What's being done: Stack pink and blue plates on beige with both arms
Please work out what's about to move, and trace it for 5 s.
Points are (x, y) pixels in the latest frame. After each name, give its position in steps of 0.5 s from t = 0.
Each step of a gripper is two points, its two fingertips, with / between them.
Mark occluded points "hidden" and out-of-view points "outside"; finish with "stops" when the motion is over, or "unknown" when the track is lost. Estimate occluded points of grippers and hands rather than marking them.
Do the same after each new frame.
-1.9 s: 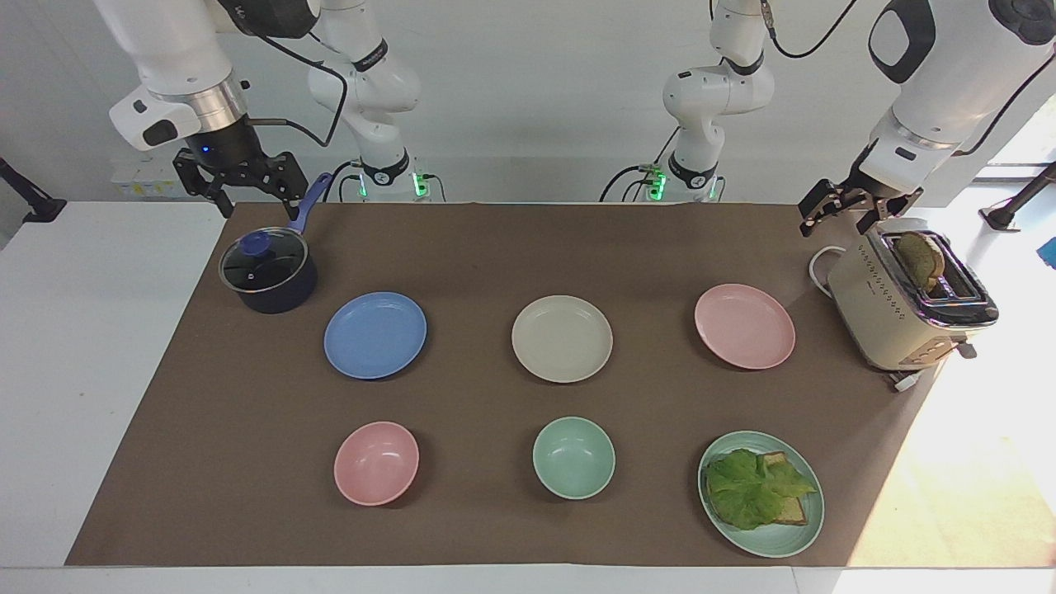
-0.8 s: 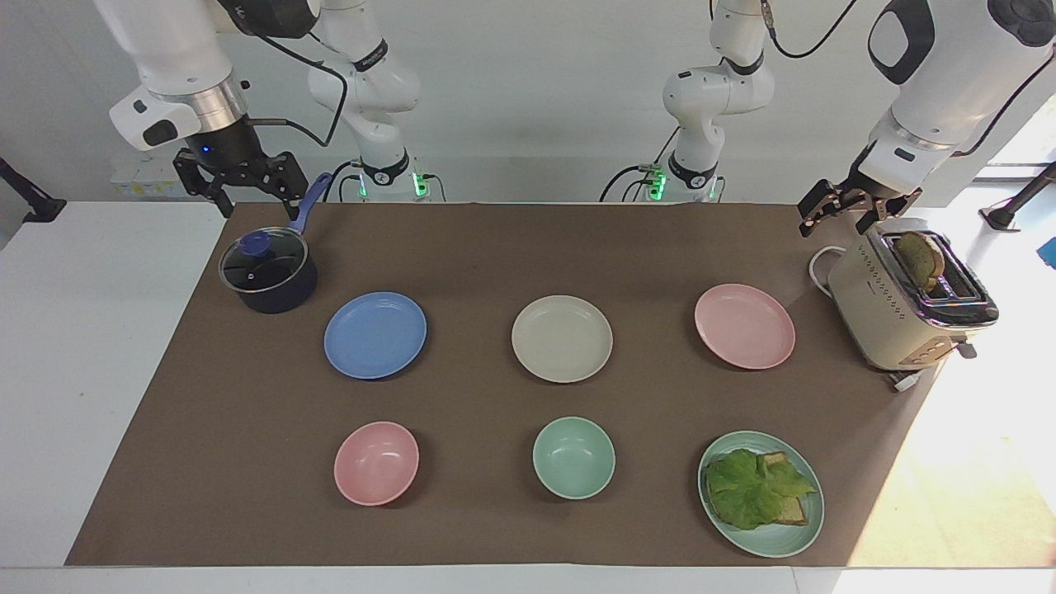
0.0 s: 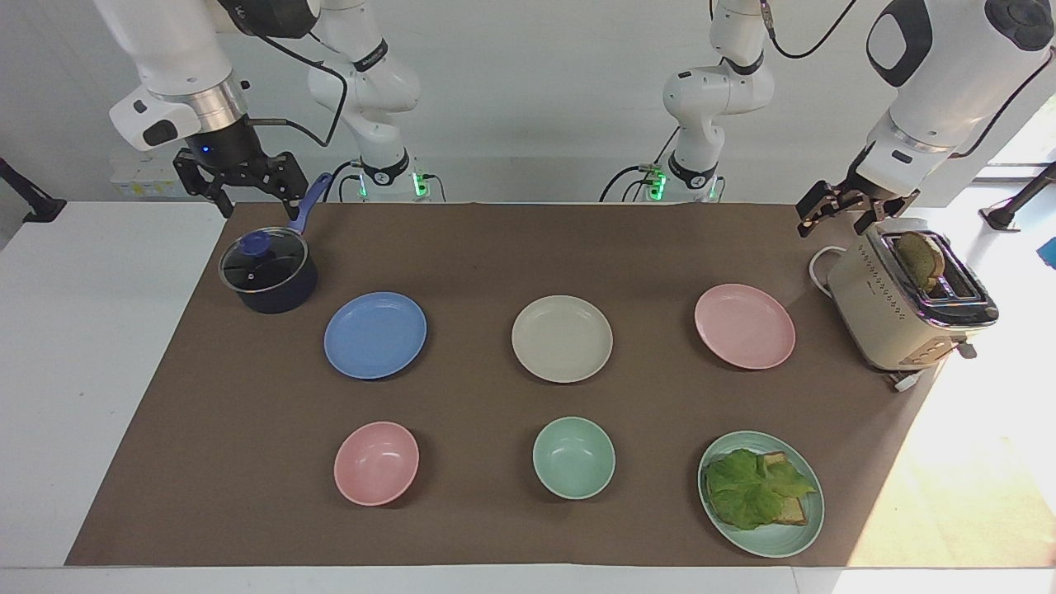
pink plate: (744, 327) (744, 327) (744, 327) (744, 327) (744, 327) (744, 327) (738, 314) (749, 302) (690, 308) (612, 316) (570, 329)
robot's left gripper: (806, 232)/(858, 229) (803, 233)/(855, 230) (808, 261)/(855, 255) (783, 295)/(825, 289) (771, 307)/(809, 300) (762, 305)/(797, 297) (775, 302)/(779, 301) (793, 284)/(795, 283) (739, 286)/(741, 285) (650, 293)/(652, 292) (607, 307)/(617, 305)
robot's right gripper: (230, 213)/(292, 215) (230, 212)/(292, 215) (229, 212)/(290, 215) (229, 212)/(290, 215) (229, 212)/(290, 215) (229, 212)/(290, 215) (230, 223)/(291, 226) (243, 249)/(301, 251) (259, 274)/(314, 276) (285, 311)/(334, 312) (300, 326)/(346, 327)

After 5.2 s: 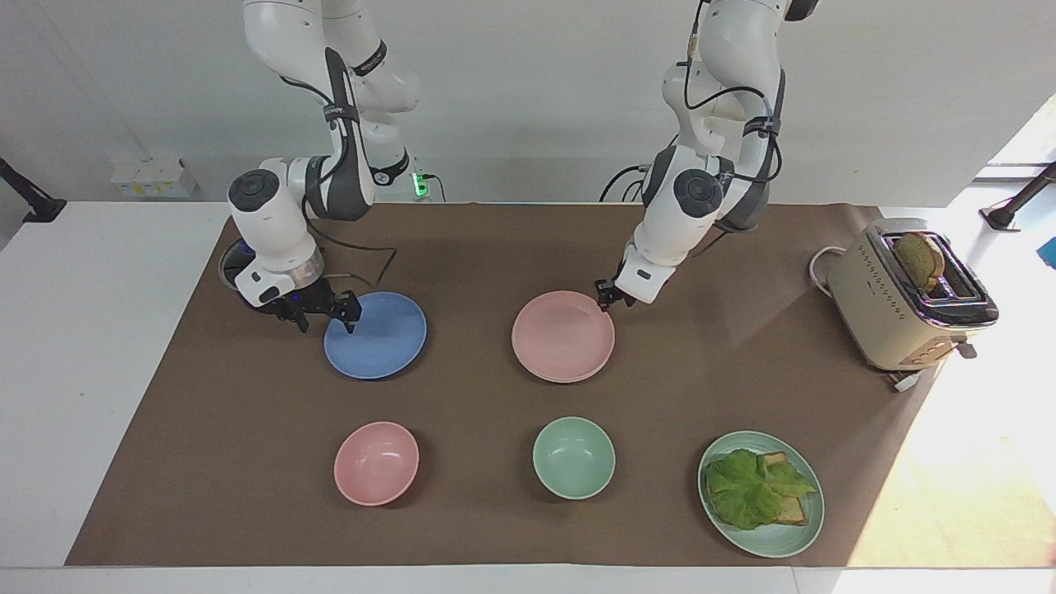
blue plate: (375, 335) (375, 335) (384, 338) (401, 326) (503, 322) (551, 327) (556, 333) stops
robot's left gripper: (605, 309)/(626, 304) (663, 316)/(705, 305) (753, 291)/(801, 283) (793, 249)/(845, 241) (802, 249)/(853, 242) stops
robot's right gripper: (305, 329)/(349, 330) (317, 336)/(351, 337) (337, 340)/(342, 340) (349, 323)/(351, 323) (454, 318)/(457, 317) (503, 322)/(505, 322) (506, 329)/(508, 329) (511, 327)/(513, 327) (505, 328)/(528, 326) (433, 335)/(479, 336) (305, 299)/(355, 306)

